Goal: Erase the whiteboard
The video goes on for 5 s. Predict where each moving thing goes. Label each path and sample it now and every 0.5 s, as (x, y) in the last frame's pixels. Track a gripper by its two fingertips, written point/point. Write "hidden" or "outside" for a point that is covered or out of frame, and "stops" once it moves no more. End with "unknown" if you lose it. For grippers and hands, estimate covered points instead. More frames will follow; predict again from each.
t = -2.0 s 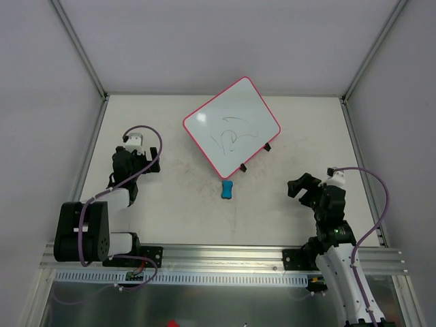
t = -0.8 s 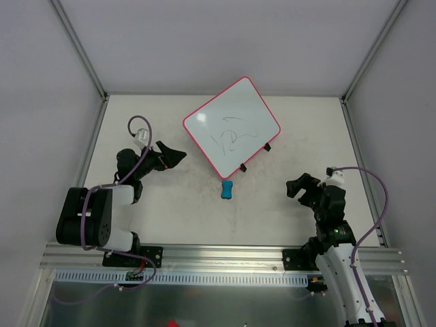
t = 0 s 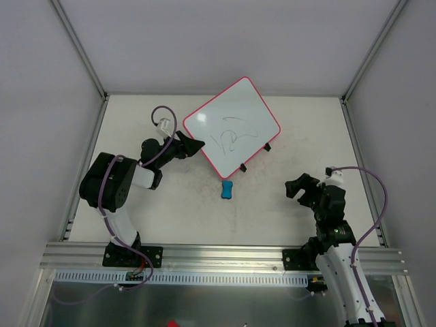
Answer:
left gripper: (179, 131)/(205, 143) (178, 127)/(203, 139) (178, 125)/(203, 136) (183, 126)/(203, 134) (200, 133)/(203, 134) stops
right gripper: (288, 197)/(299, 201) (278, 199)/(291, 202) (257, 200)/(270, 201) (232, 196)/(245, 195) (217, 196)/(231, 196) (217, 197)/(228, 198) (220, 196)/(230, 197) (230, 188)/(238, 187) (231, 141)/(232, 125) (223, 134)/(224, 118) (221, 129)/(222, 115)

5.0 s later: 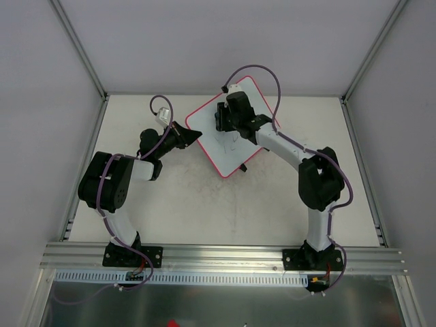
blue bone-shaped eraser: hidden (265, 134) (264, 136) (232, 138) (210, 140) (244, 142) (222, 152) (212, 159) hidden hidden hidden
left gripper: (200, 133)/(202, 134) (200, 133)/(202, 134) (200, 133)/(202, 134) (199, 133)/(202, 134) (199, 133)/(202, 134) (200, 133)/(202, 134) (200, 133)/(202, 134) (197, 132)/(203, 135) (188, 129)/(204, 137) (178, 125)/(204, 139) (177, 134)/(204, 147)
right gripper: (217, 129)/(218, 113) (262, 136)/(269, 138) (260, 138)/(268, 140) (231, 143)/(235, 136) (209, 147)/(211, 132) (242, 149)/(246, 135) (222, 158)/(225, 144) (215, 171)/(218, 157) (224, 188)/(231, 180) (233, 206)/(244, 202) (245, 208)/(258, 205)

